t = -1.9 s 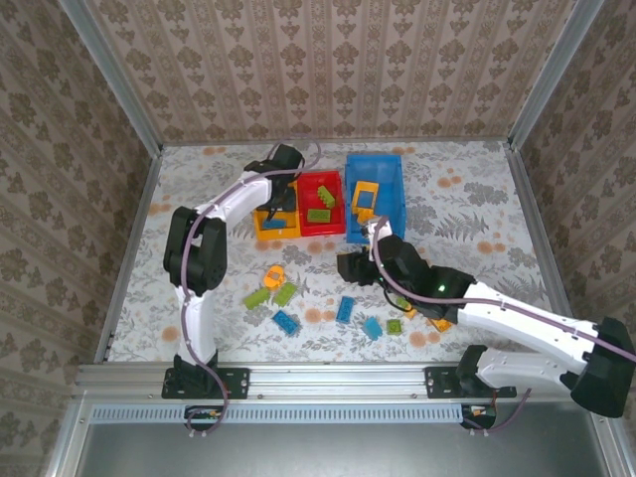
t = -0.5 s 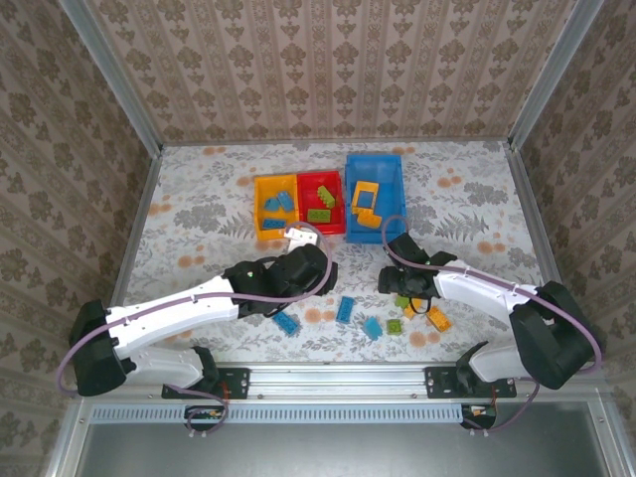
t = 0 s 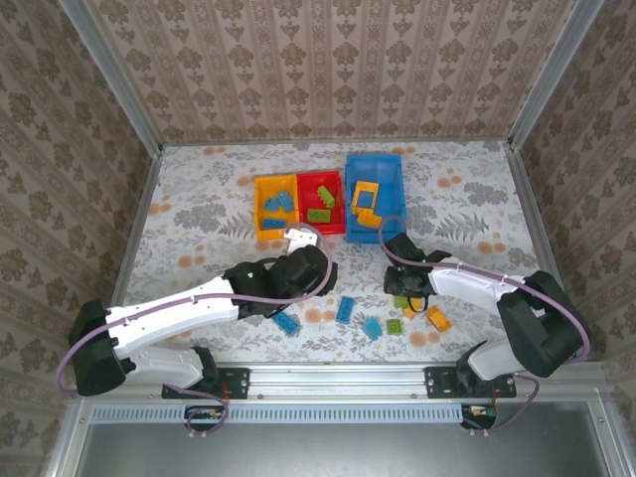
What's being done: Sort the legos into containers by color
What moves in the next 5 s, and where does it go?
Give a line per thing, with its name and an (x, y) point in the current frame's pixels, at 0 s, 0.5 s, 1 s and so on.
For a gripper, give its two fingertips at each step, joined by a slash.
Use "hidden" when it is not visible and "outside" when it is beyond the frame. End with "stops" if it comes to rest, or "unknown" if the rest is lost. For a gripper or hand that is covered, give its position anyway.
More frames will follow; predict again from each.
long blue lego brick: (285, 322) (285, 322) (285, 322) (285, 322) (286, 322) (286, 322) (286, 322) (277, 296) (267, 269) (267, 212) (277, 213)
robot's left gripper: (302, 263)/(329, 267) (296, 256)/(322, 259) (294, 254)/(321, 257) (292, 256)/(319, 260) (268, 261)/(296, 261) (253, 315)/(281, 310) (267, 325)/(291, 310) (274, 326)/(285, 320) (261, 265)/(268, 260) (262, 206)/(271, 203) (272, 209)/(283, 207)
robot's right gripper: (391, 285)/(406, 287) (384, 245)/(391, 245) (373, 213)/(379, 212) (373, 217)/(388, 215) (360, 197)/(379, 195) (334, 296)/(351, 285) (332, 320)/(346, 307) (329, 321)/(343, 309) (327, 304)/(343, 293) (312, 265)/(330, 257) (319, 262)/(338, 256)

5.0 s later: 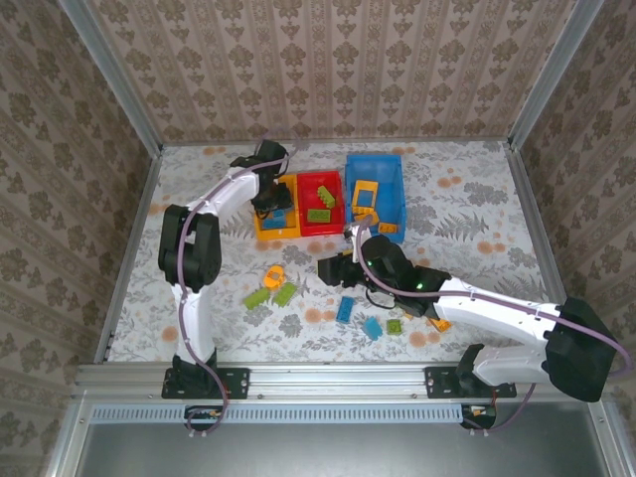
robot's left gripper: (272, 209)/(283, 207) (264, 191)/(278, 188) (262, 240)/(282, 239) (229, 283)/(250, 278) (210, 287)/(231, 280) (209, 288)/(230, 281) (223, 281)/(243, 276) (295, 244)/(317, 243) (318, 238)/(340, 239) (318, 241)/(339, 242) (259, 284)/(281, 278)
robot's right gripper: (319, 262)/(339, 256) (325, 264)/(346, 259) (347, 259)/(370, 256) (299, 292)/(322, 281) (266, 275)/(293, 273) (264, 276)/(286, 277) (278, 268)/(294, 268) (367, 199)/(384, 201) (375, 204)/(389, 202) (367, 198)/(388, 196) (341, 229)/(359, 222)

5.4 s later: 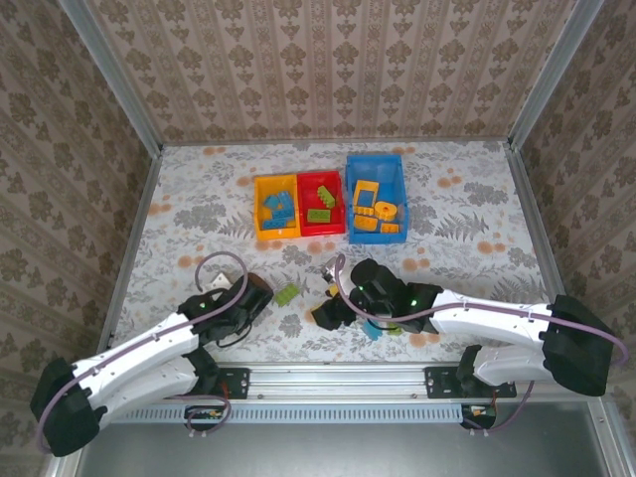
long green lego brick: hidden hidden (262, 296) (260, 280) (291, 231) (319, 198) (321, 197) (315, 202) hidden (315, 202) (315, 202)
robot's left gripper: (243, 312)/(262, 291) (251, 307)/(256, 282) (251, 303)/(253, 292) (248, 276)/(249, 274) (276, 226)/(278, 225) (318, 179)/(321, 179) (313, 189)/(318, 188) (314, 174)/(328, 173) (363, 229)/(380, 236) (359, 272)/(374, 280) (358, 269)/(374, 276)
robot's right gripper: (312, 311)/(327, 293) (308, 316)/(323, 299) (308, 313)/(323, 297) (335, 275)/(353, 263) (345, 260)/(366, 254) (343, 229)/(366, 227) (345, 231)/(369, 230) (369, 242)/(395, 244) (414, 292)/(437, 302) (407, 303)/(425, 312) (401, 298)/(412, 304)

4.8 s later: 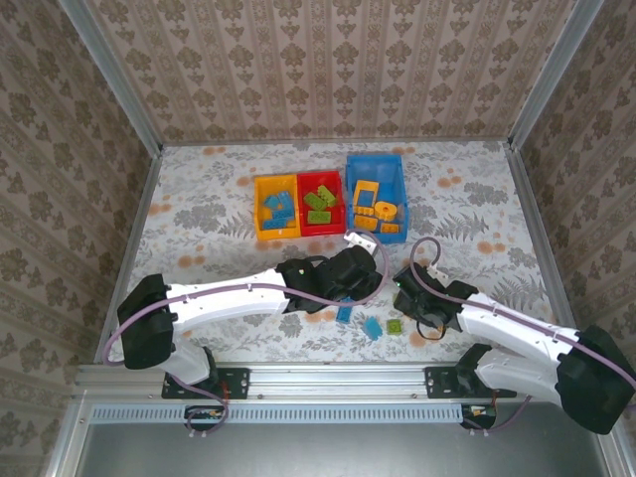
robot's left gripper: (358, 270)/(374, 277) (357, 269)/(373, 276) (350, 268)/(367, 274) (333, 282)/(349, 289) (332, 281)/(348, 288) (321, 249)/(338, 254) (315, 238)/(332, 241) (315, 242)/(332, 245) (308, 271)/(329, 275) (331, 296)/(353, 304) (337, 305)/(350, 310)
robot's right gripper: (403, 302)/(419, 309) (400, 298)/(415, 306) (399, 299)/(418, 305) (395, 306)/(414, 310) (402, 301)/(409, 302) (388, 230)/(396, 231) (377, 190)/(384, 190) (372, 186)/(389, 185) (367, 196)/(387, 194) (374, 289)/(393, 285) (377, 290)/(394, 288)

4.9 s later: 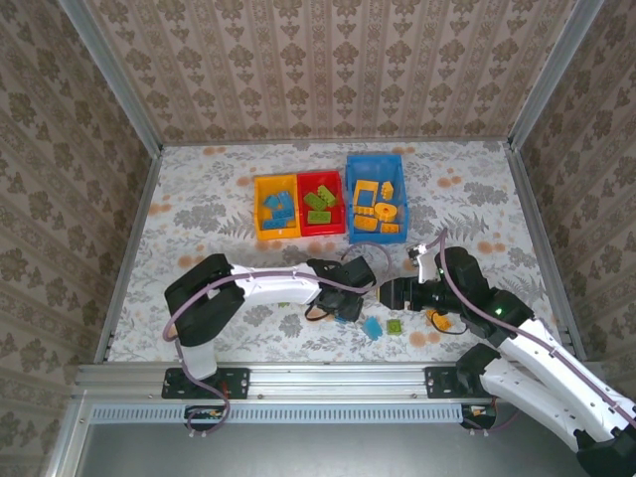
small green lego brick: hidden (396, 291) (396, 291) (396, 291) (396, 291) hidden hidden hidden hidden (318, 210) (318, 210)
long blue lego brick: (345, 309) hidden (277, 208) hidden hidden hidden hidden (278, 213) stops
robot's left gripper: (334, 305)/(351, 311) (328, 283)/(338, 285) (272, 221)/(282, 220) (270, 207)/(285, 206) (277, 199)/(298, 199) (307, 257)/(328, 261) (287, 275)/(308, 276) (271, 278)/(292, 277) (277, 280)/(298, 281) (324, 300)/(347, 313) (359, 312)/(379, 333)
robot's right gripper: (377, 290)/(394, 288) (378, 284)/(394, 283) (358, 242)/(375, 241) (353, 240)/(371, 240) (383, 283)/(407, 284) (387, 293)/(404, 293) (360, 262)/(369, 260) (318, 216)/(326, 215) (315, 205)/(332, 201) (362, 230)/(385, 228) (404, 272)/(427, 273)

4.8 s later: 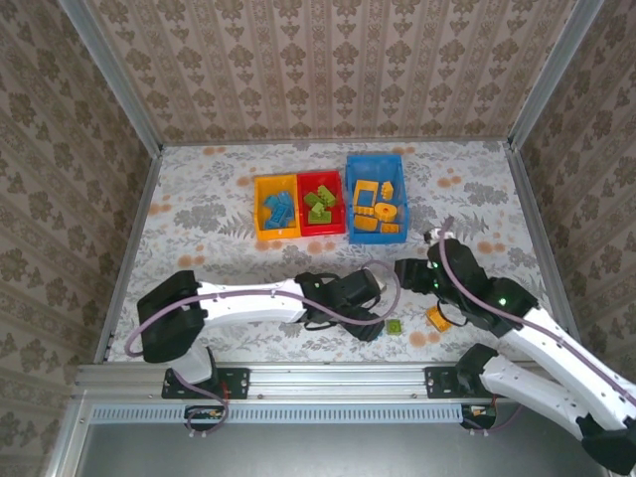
light blue lego piece: (373, 328) hidden hidden hidden hidden hidden hidden (283, 195) stops
robot's left gripper: (352, 308)/(374, 326) (363, 318)/(382, 341) (363, 325)/(377, 344) (350, 315)/(359, 325) (266, 223)/(278, 223) (271, 190)/(282, 189) (269, 194)/(289, 193) (299, 196)/(322, 199) (340, 255)/(364, 264) (340, 252)/(364, 261) (334, 257)/(358, 265)
robot's right gripper: (399, 265)/(422, 266) (409, 275)/(434, 277) (420, 273)/(445, 276) (413, 272)/(436, 274) (336, 261)/(355, 254) (327, 241)/(347, 236) (368, 250)/(391, 251) (423, 296)/(451, 308) (420, 299)/(455, 315) (409, 304)/(441, 316) (411, 313)/(434, 320)

